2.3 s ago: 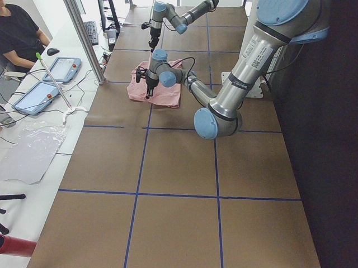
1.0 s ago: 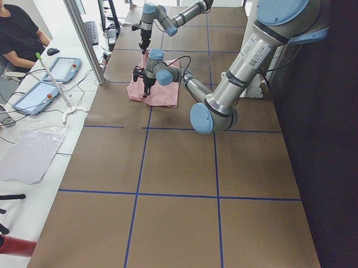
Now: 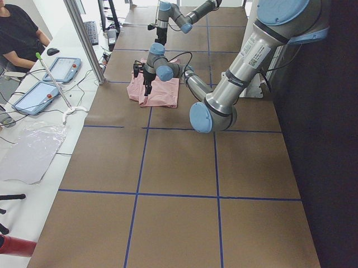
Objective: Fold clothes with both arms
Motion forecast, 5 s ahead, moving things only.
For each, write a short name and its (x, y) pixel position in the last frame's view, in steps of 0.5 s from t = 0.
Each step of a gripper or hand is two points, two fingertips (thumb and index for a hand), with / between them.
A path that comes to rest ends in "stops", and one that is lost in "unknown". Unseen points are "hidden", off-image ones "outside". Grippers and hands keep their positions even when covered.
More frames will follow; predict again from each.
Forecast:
pink shirt: (154, 84) (154, 84) (154, 84) (154, 84) (163, 80) (176, 75) (185, 72) (191, 71) stops
robot's left gripper: (146, 96)/(145, 86) (147, 94)/(146, 84) (148, 94)/(146, 84) (148, 94)/(146, 84) (148, 94)/(146, 84) (149, 92)/(147, 81) (154, 89)/(152, 78) (166, 88)/(164, 78) (186, 94)/(181, 85) (191, 97)/(186, 89) (191, 97)/(187, 92)
robot's right gripper: (155, 53)/(161, 50) (172, 59)/(176, 55) (176, 62)/(179, 58) (177, 63)/(179, 61) (180, 61)/(180, 61) (202, 56)/(202, 56) (225, 59)/(225, 59) (220, 56)/(221, 53) (201, 46)/(204, 45) (196, 44)/(200, 43) (196, 43)/(200, 42)

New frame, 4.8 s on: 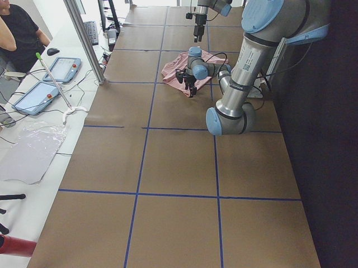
pink shirt: (192, 71) (191, 73) (189, 74) (187, 75) (179, 79) (173, 83) (169, 84) (166, 86) stops
human hand on the left: outside outside outside outside outside (7, 16)/(8, 12) (23, 28)/(24, 28) (38, 40)/(40, 44) (36, 60)/(39, 63) (35, 64)/(37, 67) (34, 65)/(36, 68)
robot's left gripper: (191, 97)/(187, 90) (189, 95)/(189, 94) (187, 94)/(187, 94) (173, 97)/(173, 97) (151, 97)/(151, 97) (135, 93)/(135, 93) (131, 96)/(130, 94) (141, 98)/(140, 88) (170, 99)/(166, 88) (201, 101)/(194, 92) (207, 101)/(200, 94)
robot's right gripper: (196, 43)/(200, 43) (196, 43)/(200, 42) (196, 43)/(199, 43) (195, 44)/(199, 43) (194, 44)/(198, 43) (193, 44)/(197, 43) (192, 44)/(196, 43) (190, 44)/(194, 43) (190, 46)/(195, 45) stops

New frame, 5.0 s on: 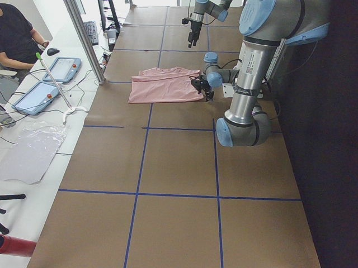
human hand on the right: (47, 46)/(51, 43) (51, 42)/(55, 39) (55, 37)/(60, 34) (53, 39)/(58, 37) (46, 46)/(51, 45) (40, 53)/(44, 53) stops
robot's left gripper: (207, 101)/(200, 94) (202, 98)/(202, 97) (202, 96)/(202, 96) (202, 95)/(201, 95) (202, 95)/(201, 95) (202, 95)/(201, 95) (202, 95)/(201, 95) (202, 96)/(202, 96) (202, 96)/(202, 96) (202, 96)/(201, 96) (203, 93)/(203, 93)
robot's right gripper: (190, 49)/(194, 47) (190, 48)/(194, 47) (192, 52)/(196, 50) (195, 64)/(199, 59) (194, 71)/(199, 66) (191, 74)/(196, 68) (190, 75)/(195, 69) (190, 75)/(194, 70) (191, 74)/(193, 72) (192, 73)/(192, 73) (193, 71)/(193, 70)

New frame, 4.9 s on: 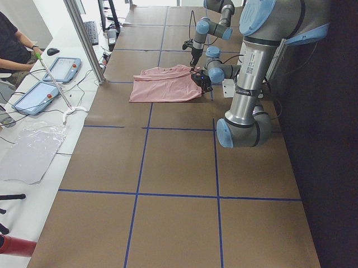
pink shirt: (167, 85) (174, 84) (179, 84) (176, 85) (173, 86) (170, 85) (166, 85) stops
robot's left gripper: (203, 94)/(202, 94) (210, 86)/(210, 86) (215, 83)/(215, 83) (202, 84)/(202, 83) (193, 84)/(192, 84) (168, 86)/(168, 86) (140, 98)/(139, 93) (137, 101)/(133, 89) (119, 112)/(120, 99) (108, 142)/(116, 127) (114, 176)/(126, 160)
robot's right gripper: (193, 71)/(193, 71) (201, 69)/(201, 69) (207, 67)/(207, 67) (197, 64)/(197, 64) (187, 65)/(187, 65) (164, 68)/(164, 67) (141, 68)/(146, 66) (133, 60)/(141, 57) (133, 38)/(137, 33) (150, 14)/(150, 8) (167, 7)/(167, 3)

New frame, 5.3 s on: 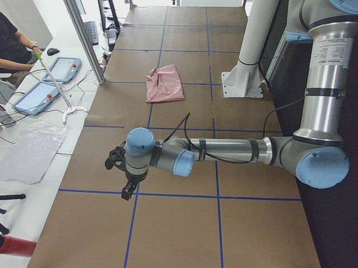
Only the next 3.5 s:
human hand on the left: (34, 66)/(36, 68) (34, 66)/(36, 68) (34, 66)/(36, 68) (34, 66)/(36, 68) (34, 65)/(36, 68) (34, 63)/(37, 65) (34, 61)/(38, 62) (35, 60)/(38, 60)
robot's left gripper: (129, 196)/(140, 178) (141, 208)/(150, 189) (146, 200)/(154, 181) (146, 199)/(154, 180) (148, 199)/(154, 179) (150, 197)/(154, 176) stops

